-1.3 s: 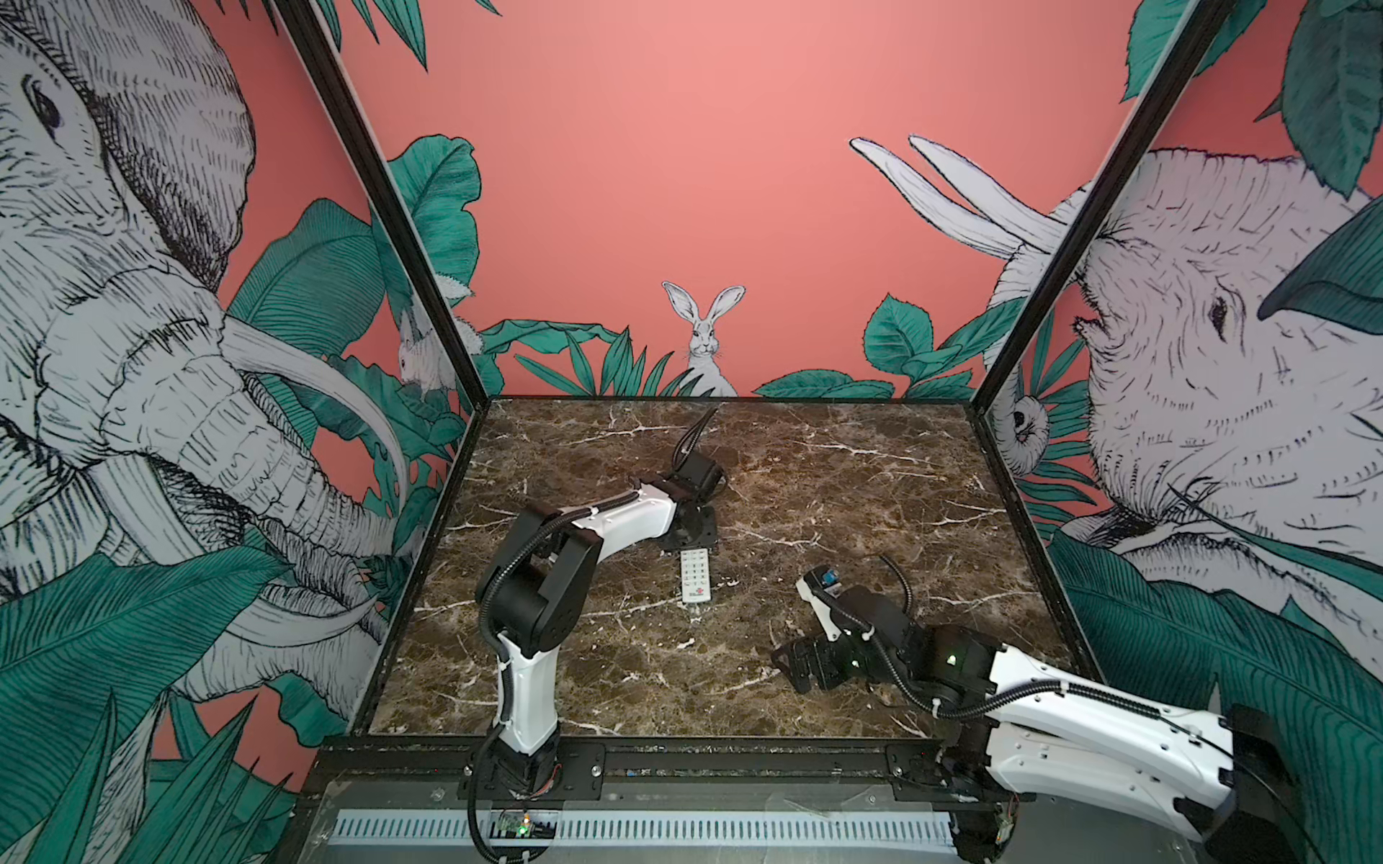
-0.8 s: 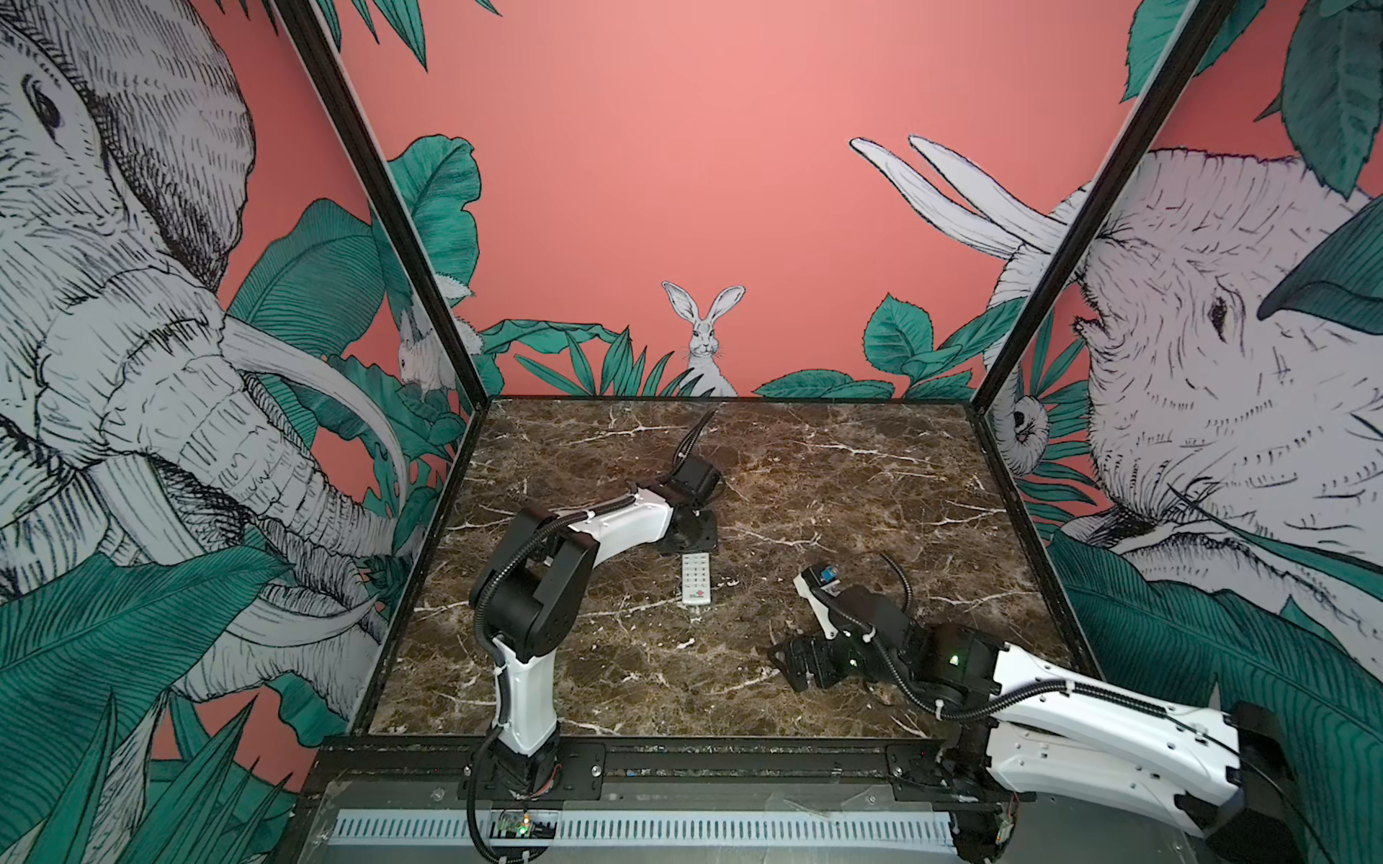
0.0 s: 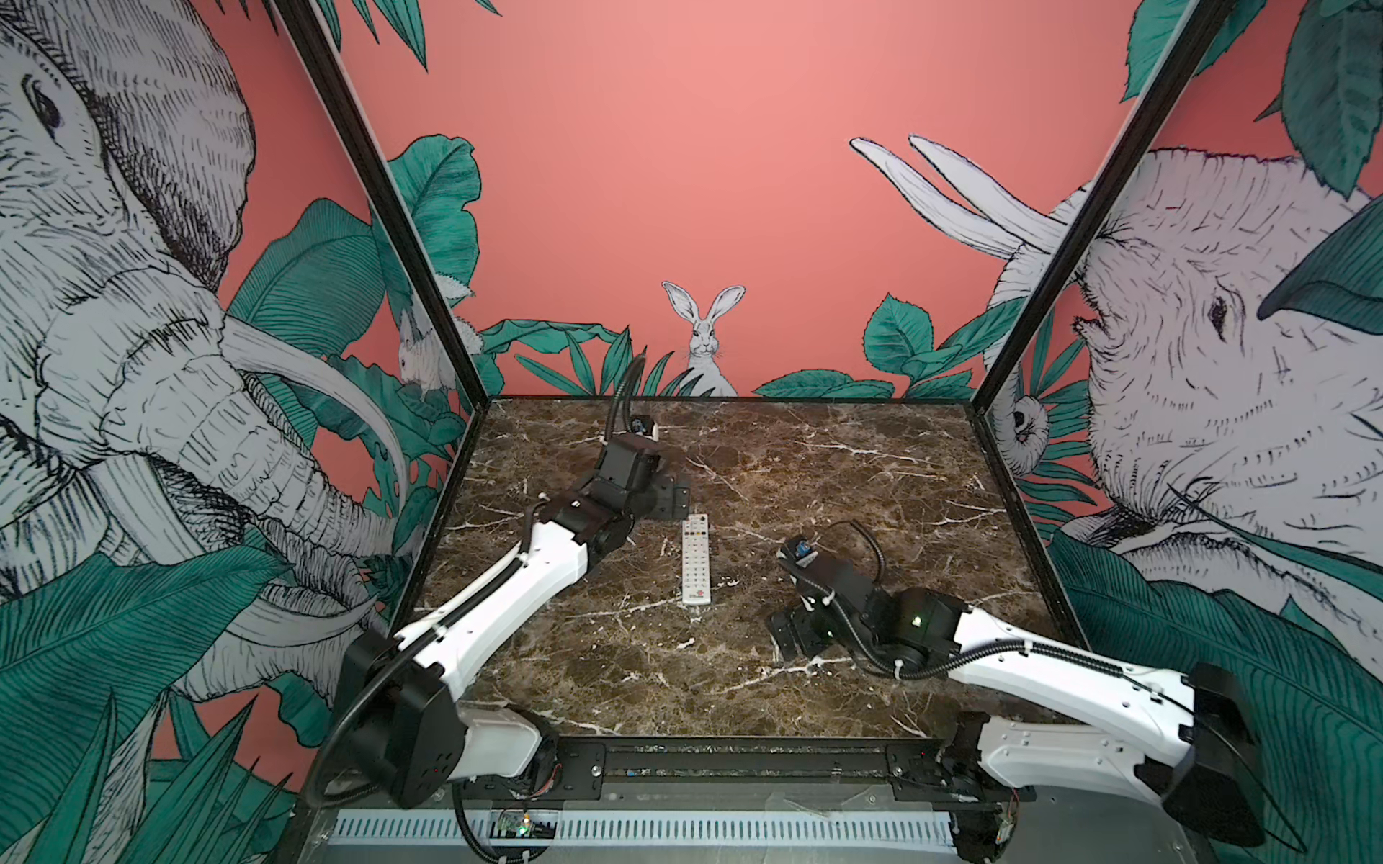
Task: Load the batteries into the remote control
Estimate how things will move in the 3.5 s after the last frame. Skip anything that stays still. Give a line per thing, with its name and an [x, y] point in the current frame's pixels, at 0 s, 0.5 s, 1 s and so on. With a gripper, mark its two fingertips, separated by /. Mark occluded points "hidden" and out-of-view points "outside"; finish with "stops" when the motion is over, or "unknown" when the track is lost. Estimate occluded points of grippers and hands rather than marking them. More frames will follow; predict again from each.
robot's left gripper: [629, 477]/[683, 481] [531, 510]/[588, 507] [515, 515]/[569, 510] [519, 510]/[572, 506] [515, 500]/[568, 497] [520, 506]/[573, 504] [538, 507]/[589, 510] [539, 504]/[591, 508]
robot's right gripper: [769, 620]/[817, 592] [823, 543]/[874, 513] [854, 543]/[900, 519] [859, 529]/[909, 514] [880, 520]/[935, 516] [906, 513]/[963, 519] stops

